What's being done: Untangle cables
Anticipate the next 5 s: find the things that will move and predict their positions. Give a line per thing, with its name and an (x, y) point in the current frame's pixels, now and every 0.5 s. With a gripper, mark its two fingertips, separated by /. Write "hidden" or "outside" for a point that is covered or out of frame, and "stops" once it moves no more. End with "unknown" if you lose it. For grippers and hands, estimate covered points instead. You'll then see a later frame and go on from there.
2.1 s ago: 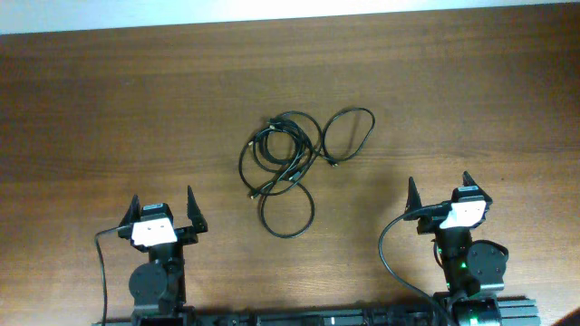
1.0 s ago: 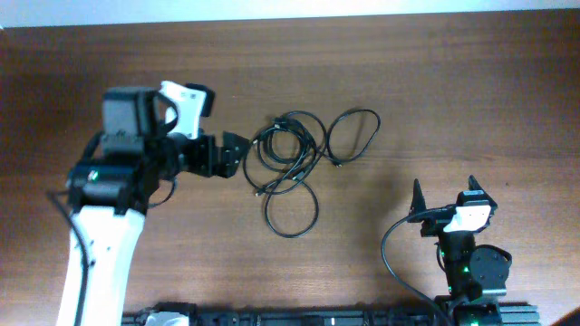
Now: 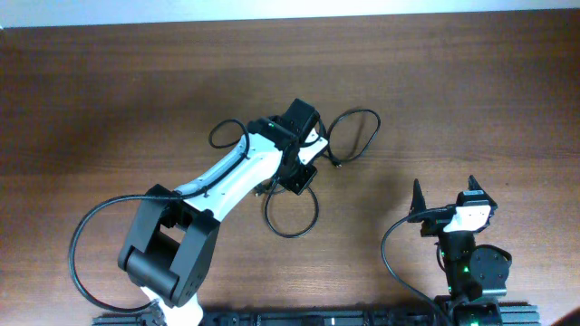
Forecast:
thick black cable: (280, 150) (288, 122) (264, 85) (217, 53) (111, 47) (94, 60) (95, 84) (82, 107) (77, 110) (72, 112) (72, 112)
thin black USB cable: (332, 140) (345, 140) (347, 141) (337, 143) stops
robot's left gripper: (297, 184)/(297, 184) (329, 116)/(329, 116) outside outside outside outside (26, 49)/(65, 23) (10, 137)/(47, 107) (37, 174)/(60, 138) outside/(13, 159) (4, 181)/(14, 167)

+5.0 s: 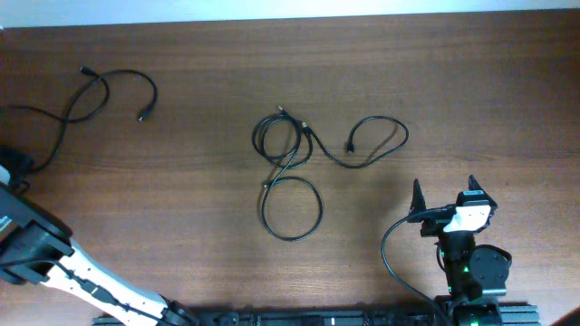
thick black cable: (72, 112) (81, 96) (89, 79) (94, 69) stops
black cable: (287, 178) (287, 178) (287, 178) (287, 178) (287, 178) (289, 178) (293, 178) (281, 112) (246, 78) (241, 131) (189, 128)
thin black USB cable: (337, 143) (337, 143) (337, 143) (337, 143) (337, 143) (337, 143) (337, 143) (350, 134) (352, 134) (339, 138) (336, 139)
robot's left gripper: (4, 181)/(14, 167) outside (7, 74)/(34, 53) (166, 69)/(191, 52) (294, 137)/(327, 149) (281, 150)/(312, 162) (300, 154)/(300, 154) (278, 24)/(278, 24) outside (251, 84)/(251, 84) outside

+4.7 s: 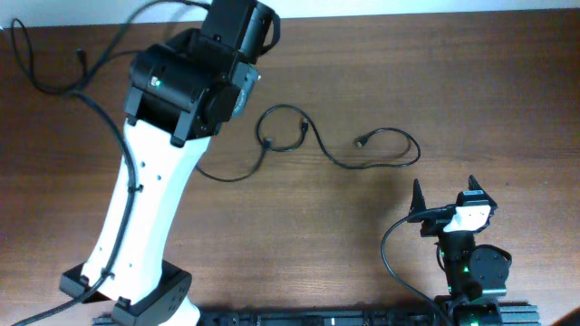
black cable: (228, 138) (162, 122) (86, 134) (70, 141) (82, 140) (83, 142) (79, 142) (71, 138) (67, 135) stops
robot's left gripper: (214, 71)/(214, 71) outside outside outside (41, 130)/(42, 129) (39, 139)/(56, 122) (57, 152)/(78, 131) (56, 140)/(56, 140) (21, 138)/(43, 117) (60, 150)/(70, 140) (50, 143)/(50, 143)

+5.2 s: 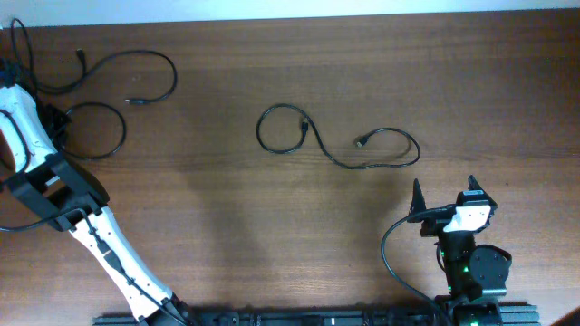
thin black USB cable: (336, 139) (336, 139) (336, 139) (336, 139) (336, 139) (289, 134) (261, 126) (254, 124) (252, 126) stops
robot's left gripper: (55, 148)/(55, 148) (43, 109)/(63, 79) (248, 78)/(280, 78) (362, 137)/(387, 154) (369, 143)/(369, 144) (331, 131)/(331, 131) (299, 104)/(299, 104) (271, 110)/(273, 109) (245, 112)/(284, 110) (229, 116)/(273, 123) (238, 139)/(271, 152)

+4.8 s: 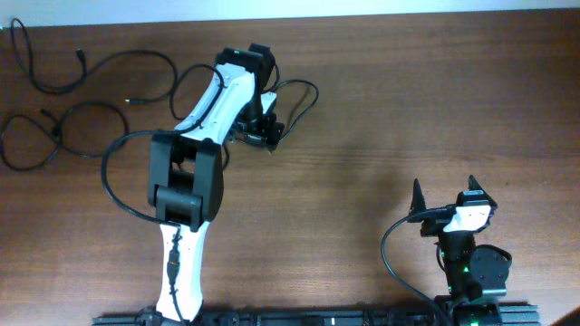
thin black USB cable: (250, 129) (249, 129) (227, 170) (202, 141) (156, 152) (136, 169) (116, 186) (108, 177) (103, 166) stops
robot's left gripper: (234, 142)/(272, 153) (250, 138)/(266, 146) (259, 136)/(259, 136) (233, 83)/(233, 83) (94, 107)/(94, 107) (23, 179)/(23, 179) (42, 190)/(42, 190) (34, 201)/(38, 187) (63, 176)/(76, 158) (60, 167)/(75, 138) (102, 178)/(113, 166)

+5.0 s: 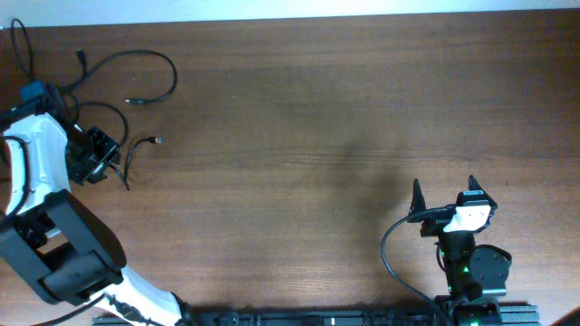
thin black USB cable: (105, 166) (83, 175) (70, 197) (68, 213) (69, 216) (70, 217) stops
robot's left gripper: (102, 178)/(113, 166) (74, 191)/(74, 191) (80, 215)/(80, 215) (75, 245)/(89, 218) (68, 192)/(89, 159) (49, 215)/(61, 190) (67, 211)/(72, 201) (54, 202)/(61, 190) (61, 212)/(72, 193) (56, 187)/(59, 181) (69, 196)/(70, 194)

